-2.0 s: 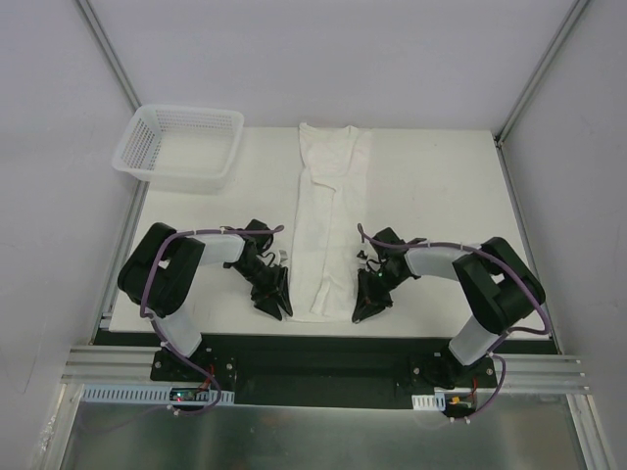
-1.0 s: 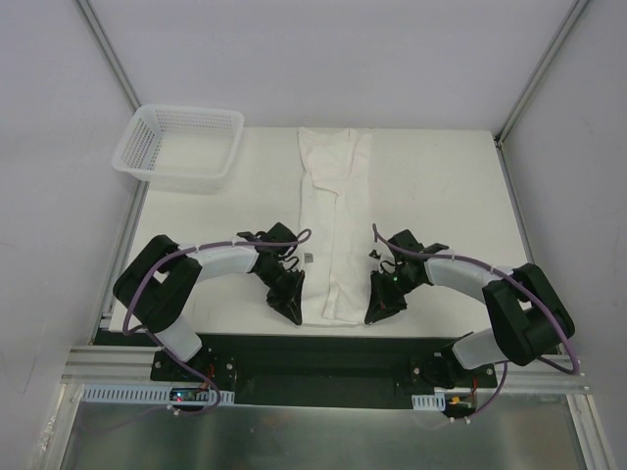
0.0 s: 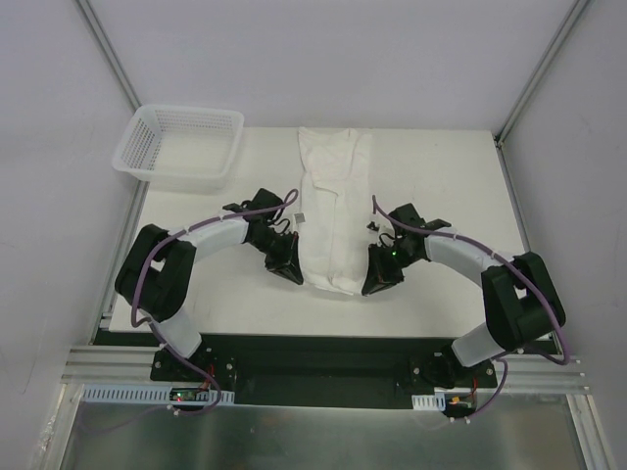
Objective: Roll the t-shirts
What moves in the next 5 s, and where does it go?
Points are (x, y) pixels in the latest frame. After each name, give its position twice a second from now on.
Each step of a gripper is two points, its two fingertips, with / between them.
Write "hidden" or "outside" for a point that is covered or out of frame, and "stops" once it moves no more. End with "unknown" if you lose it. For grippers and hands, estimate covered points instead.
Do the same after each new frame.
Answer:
robot's left gripper: (302, 281)/(303, 281) (302, 276)/(304, 275) (287, 258)/(296, 262) (311, 271)/(313, 291) (313, 276)/(311, 294) (317, 287)/(316, 288) (329, 287)/(329, 288) (329, 279)/(329, 280) (329, 279)/(329, 280) (309, 272)/(313, 277) (292, 273)/(297, 299)
robot's right gripper: (363, 293)/(364, 293) (361, 283)/(362, 283) (365, 252)/(373, 248) (369, 246)/(377, 242) (379, 238)/(388, 234) (392, 252)/(400, 241) (379, 299)/(384, 271) (366, 305)/(367, 276) (359, 295)/(359, 272) (357, 281)/(357, 280) (360, 283)/(360, 281)

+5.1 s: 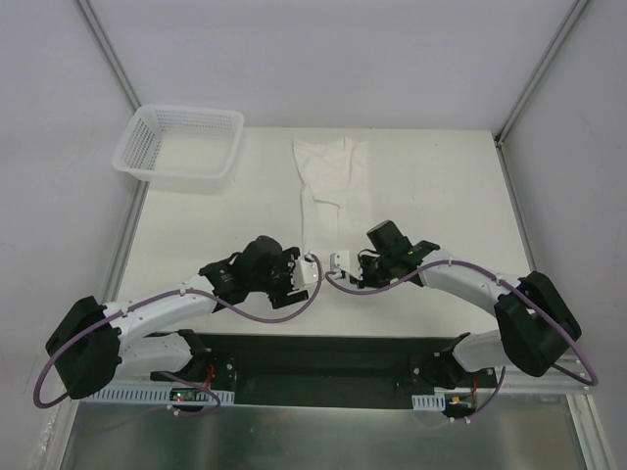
white t-shirt: (337, 213) (337, 215) (337, 215) (337, 216) (338, 221) (341, 233) (342, 234) (339, 231) (338, 225) stops
robot's left gripper: (294, 269)/(299, 295) (311, 271)/(314, 296) (299, 267)/(302, 292) (313, 279)/(313, 296) (315, 297)/(315, 299) (318, 306)/(318, 308) (319, 291)/(319, 293) (311, 280)/(311, 288) (319, 274)/(318, 294) (321, 280)/(318, 300) (322, 283)/(322, 285)
robot's right gripper: (361, 284)/(361, 282) (363, 287)/(363, 285) (363, 288)/(363, 287) (363, 288)/(363, 286) (366, 297)/(365, 296) (373, 309)/(373, 308) (373, 298)/(373, 297) (366, 288)/(366, 287) (360, 281)/(360, 281) (359, 279)/(359, 279) (367, 264)/(369, 261)

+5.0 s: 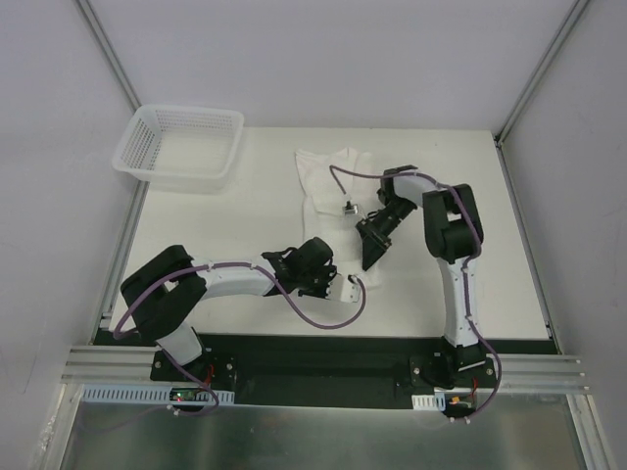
white t-shirt: (338, 222) (339, 221) (340, 221) (340, 221) (339, 221) (339, 221) (338, 221) (338, 220) (341, 229) (345, 239) (342, 234)
robot's left gripper: (322, 283)/(322, 285) (333, 282)/(332, 284) (333, 281)/(333, 283) (332, 282)/(332, 284) (330, 280)/(330, 281) (331, 279)/(331, 280) (331, 277)/(331, 278) (328, 272)/(329, 273) (325, 284)/(325, 284) (327, 274)/(327, 273) (313, 260)/(315, 260)
robot's right gripper: (364, 269)/(366, 267) (390, 274)/(395, 258) (374, 280)/(376, 260) (385, 265)/(389, 243) (374, 295)/(372, 274) (371, 290)/(370, 270) (371, 297)/(367, 265) (365, 280)/(365, 278) (368, 295)/(368, 294) (371, 289)/(371, 289) (367, 278)/(367, 278)

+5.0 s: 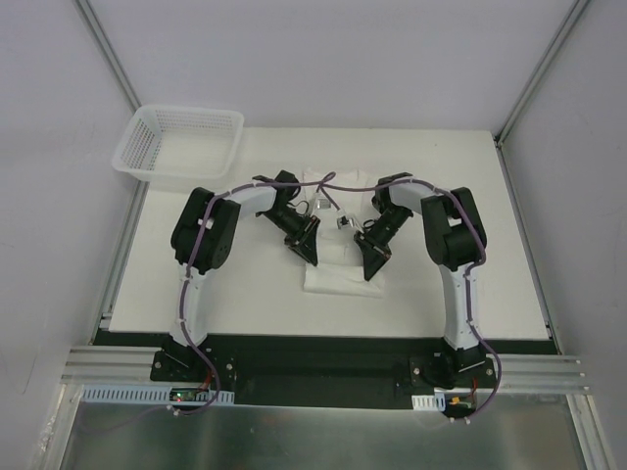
white t-shirt: (342, 234) (342, 232) (342, 232) (342, 232) (344, 231) (343, 236) (342, 235) (342, 235) (342, 241) (345, 254) (345, 255)
robot's left gripper: (316, 262)/(318, 262) (279, 256)/(288, 263) (319, 267)/(318, 292) (320, 277)/(316, 294) (322, 277)/(321, 279) (325, 286)/(325, 288) (326, 282)/(326, 283) (328, 280)/(328, 281) (325, 285)/(325, 286) (322, 288)/(322, 288) (310, 274)/(313, 274)
robot's right gripper: (367, 278)/(367, 278) (367, 275)/(367, 275) (366, 275)/(367, 275) (366, 275)/(367, 275) (398, 226)/(413, 207) (401, 232)/(416, 214) (383, 296)/(384, 264) (373, 292)/(371, 264) (373, 287)/(372, 283) (374, 301)/(374, 298) (373, 297)/(372, 295)

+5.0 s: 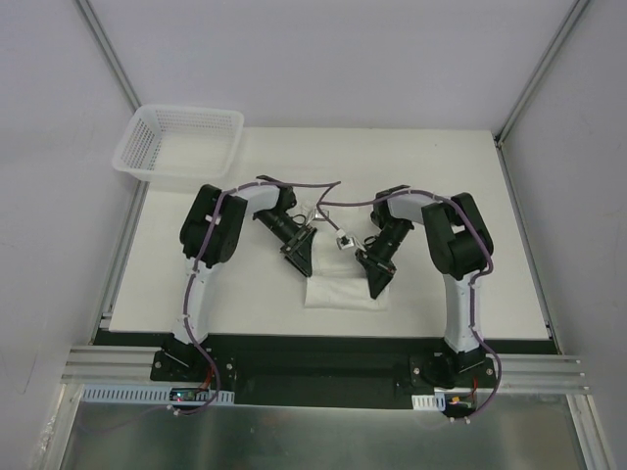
white t-shirt: (345, 255) (344, 253) (342, 251) (342, 251) (343, 250) (344, 253) (343, 254) (341, 255) (339, 257) (339, 274) (336, 278)
robot's left gripper: (310, 274)/(313, 274) (302, 255)/(303, 281) (319, 281)/(314, 304) (321, 283)/(314, 303) (321, 291)/(320, 293) (326, 288)/(326, 290) (325, 287)/(325, 288) (325, 284)/(325, 286) (321, 286)/(321, 287) (315, 302)/(315, 303) (311, 300)/(311, 301)
robot's right gripper: (373, 297)/(372, 295) (368, 289)/(369, 289) (367, 287)/(368, 287) (367, 287)/(368, 287) (382, 249)/(385, 239) (398, 214)/(421, 186) (383, 295)/(388, 260) (370, 300)/(369, 267) (365, 283)/(365, 279) (372, 310)/(370, 306) (368, 305)/(367, 302)

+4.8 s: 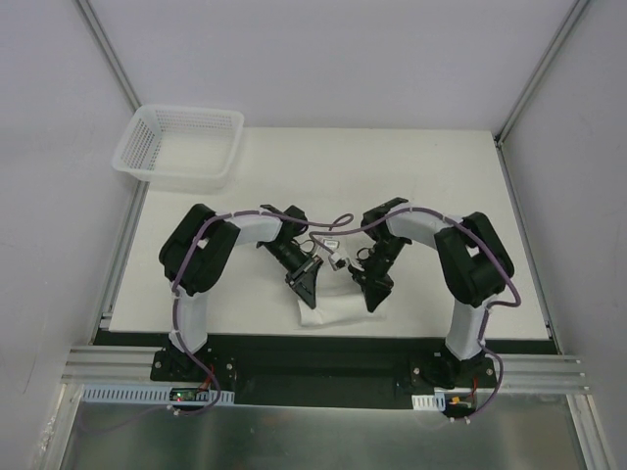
white t-shirt: (339, 279) (332, 277) (330, 276) (330, 276) (330, 275) (331, 274) (329, 276) (326, 281) (326, 281) (329, 288) (334, 304)
robot's left gripper: (312, 307)/(312, 307) (298, 286)/(300, 287) (277, 267)/(280, 279) (311, 289)/(307, 308) (308, 296)/(304, 315) (309, 299)/(308, 301) (311, 301)/(311, 304) (311, 310)/(311, 312) (311, 306)/(311, 307) (308, 304)/(308, 305) (308, 309)/(308, 309)
robot's right gripper: (370, 310)/(368, 307) (360, 298)/(359, 296) (359, 295)/(359, 294) (359, 295)/(359, 294) (358, 295)/(359, 294) (358, 288)/(361, 288) (400, 270)/(409, 239) (375, 306)/(371, 271) (365, 314)/(355, 281) (361, 297)/(359, 291) (369, 314)/(366, 309)

